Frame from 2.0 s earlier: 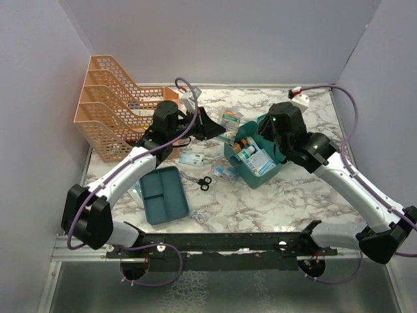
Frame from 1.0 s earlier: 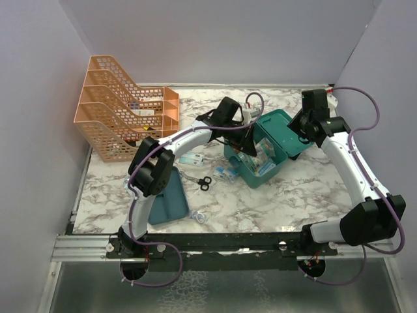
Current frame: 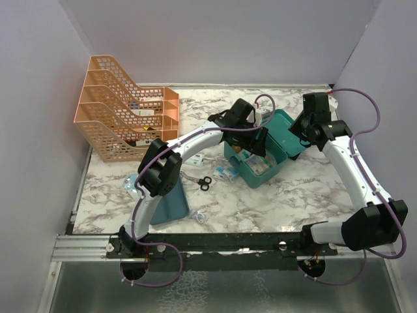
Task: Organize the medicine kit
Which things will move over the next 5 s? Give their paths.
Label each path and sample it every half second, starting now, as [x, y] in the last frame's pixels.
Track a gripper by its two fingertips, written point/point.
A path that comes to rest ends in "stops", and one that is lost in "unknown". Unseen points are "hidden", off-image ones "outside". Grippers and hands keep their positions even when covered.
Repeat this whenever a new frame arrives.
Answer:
clear bag of blue wipes: [226, 173] [226, 173] [226, 173] [226, 173] [226, 173] [226, 173] [226, 173] [226, 173] [213, 160] [221, 148] [228, 144]
robot's left gripper: [255, 150]/[265, 155] [253, 150]/[262, 154] [232, 132]/[244, 135] [202, 151]/[216, 149] [205, 158]/[219, 155] [208, 166]/[222, 163] [211, 167]/[220, 165] [214, 169]/[215, 169] [210, 157]/[211, 157] [212, 146]/[212, 146] [219, 141]/[219, 141]
robot's right gripper: [293, 128]/[297, 131] [288, 127]/[293, 129] [276, 131]/[282, 134] [260, 155]/[266, 156] [259, 163]/[266, 164] [259, 165]/[267, 166] [258, 140]/[267, 142] [249, 131]/[257, 132] [239, 132]/[245, 132] [236, 137]/[241, 130] [239, 143]/[242, 131]

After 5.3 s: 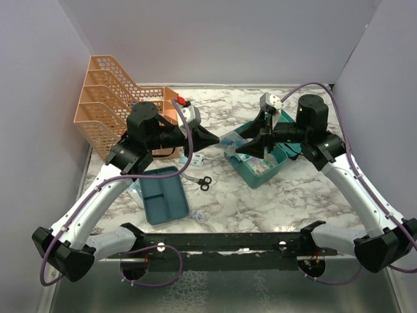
clear bag of blue wipes: [232, 142] [233, 138] [238, 135] [256, 136] [260, 149] [259, 156] [260, 160] [263, 160] stops
robot's left gripper: [219, 139]/[220, 139] [220, 136]/[220, 137] [194, 118]/[211, 130] [210, 127]/[226, 131] [224, 130]/[237, 133] [235, 128]/[247, 131] [241, 130]/[253, 133] [245, 133]/[256, 137] [237, 138]/[249, 143] [236, 137]/[248, 142] [233, 136]/[245, 141]
robot's right gripper: [236, 149]/[237, 137] [233, 147]/[233, 145] [240, 141]/[240, 140] [256, 147]/[257, 147] [256, 154]/[257, 155] [262, 155]/[263, 156] [262, 159]/[266, 164] [273, 148]/[279, 156] [270, 150]/[277, 156] [265, 156]/[272, 162] [264, 147]/[271, 152]

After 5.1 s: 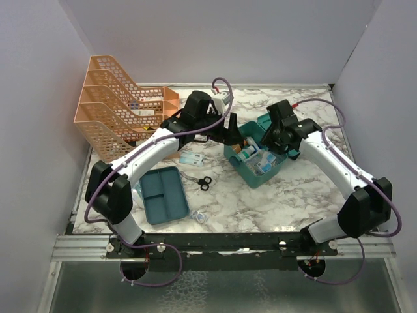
teal divided tray: [164, 195] [164, 195] [164, 195] [164, 195] [164, 195] [164, 195] [164, 195] [164, 195] [165, 194] [171, 190] [169, 193]
small clear bag with tape ring: [199, 217] [199, 217] [199, 217] [199, 217] [199, 217] [199, 217] hidden [200, 216] [207, 214] [213, 212] hidden
robot's left gripper: [230, 135]/[243, 140] [203, 136]/[219, 138] [176, 153]/[194, 158] [168, 158]/[187, 162] [166, 160]/[185, 161] [150, 164]/[170, 161] [157, 178]/[172, 174] [157, 189]/[171, 184] [161, 186]/[162, 185] [169, 179]/[169, 179] [166, 184]/[166, 184]
robot's right gripper: [262, 144]/[270, 149] [259, 136]/[266, 140] [250, 145]/[258, 146] [213, 173]/[220, 171] [201, 190]/[209, 188] [199, 197]/[208, 195] [197, 217]/[205, 212] [200, 220]/[208, 216] [208, 217]/[213, 216] [218, 214]/[222, 214] [219, 213]/[223, 213]

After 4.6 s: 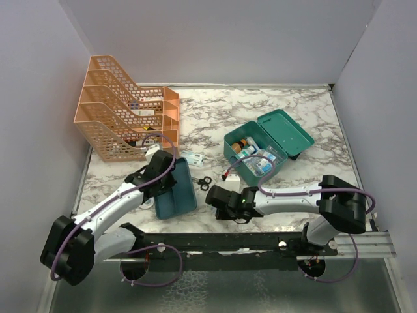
small clear bag with tape ring: [214, 211] hidden hidden [175, 188] [152, 190] [150, 187] [152, 188] [153, 186] hidden hidden [155, 186]
robot's left gripper: [172, 179]/[172, 179] [164, 185]/[167, 184] [159, 176]/[172, 170] [126, 148]/[141, 140] [108, 150]/[124, 141] [108, 151]/[124, 141] [109, 151]/[127, 142] [111, 151]/[128, 142] [111, 151]/[129, 142] [111, 150]/[130, 141] [122, 154]/[141, 146]
robot's right gripper: [218, 214]/[223, 214] [220, 213]/[224, 213] [220, 208]/[224, 208] [177, 193]/[181, 192] [155, 196]/[158, 195] [152, 191]/[157, 190] [153, 191]/[161, 188] [152, 185]/[156, 184] [153, 182]/[158, 181] [147, 177]/[157, 173] [179, 163]/[189, 160]

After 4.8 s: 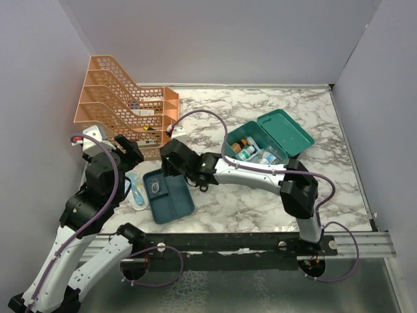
flat white and light blue sachet: hidden hidden hidden [195, 162] [203, 175] [203, 178] [202, 176] [201, 172] [200, 168] [199, 167] [198, 165]
robot's left gripper: [116, 150]/[134, 142] [128, 157]/[146, 150] [135, 159]/[153, 153] [137, 159]/[156, 154] stops
robot's right gripper: [164, 166]/[174, 163] [187, 161]/[197, 155] [184, 160]/[192, 154] [191, 160]/[194, 158] [201, 175]/[204, 174] [200, 171]/[206, 167] [199, 173]/[202, 171] [200, 168]/[201, 167] [197, 153]/[198, 153] [199, 167]/[204, 164] [199, 165]/[199, 164]

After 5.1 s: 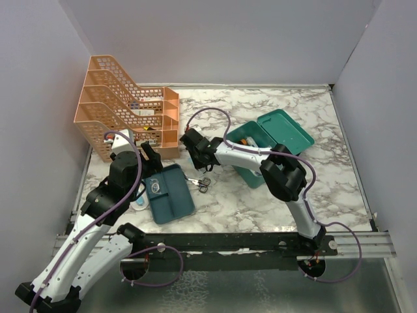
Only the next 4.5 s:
flat white and light blue sachet: [198, 164] [199, 160] [179, 188] [165, 208] [164, 208] [170, 208] stops
robot's left gripper: [140, 159]/[158, 154] [140, 159]/[158, 154] [131, 146]/[149, 141] [124, 145]/[144, 140] [126, 148]/[145, 143] [127, 149]/[146, 143] stops
robot's right gripper: [199, 164]/[199, 164] [199, 159]/[200, 159] [182, 184]/[183, 184] [167, 209]/[168, 209] [167, 207]/[168, 207] [172, 206]/[173, 206] [164, 205]/[169, 204] [162, 208]/[165, 207] [163, 209]/[166, 208] [168, 194]/[173, 192]

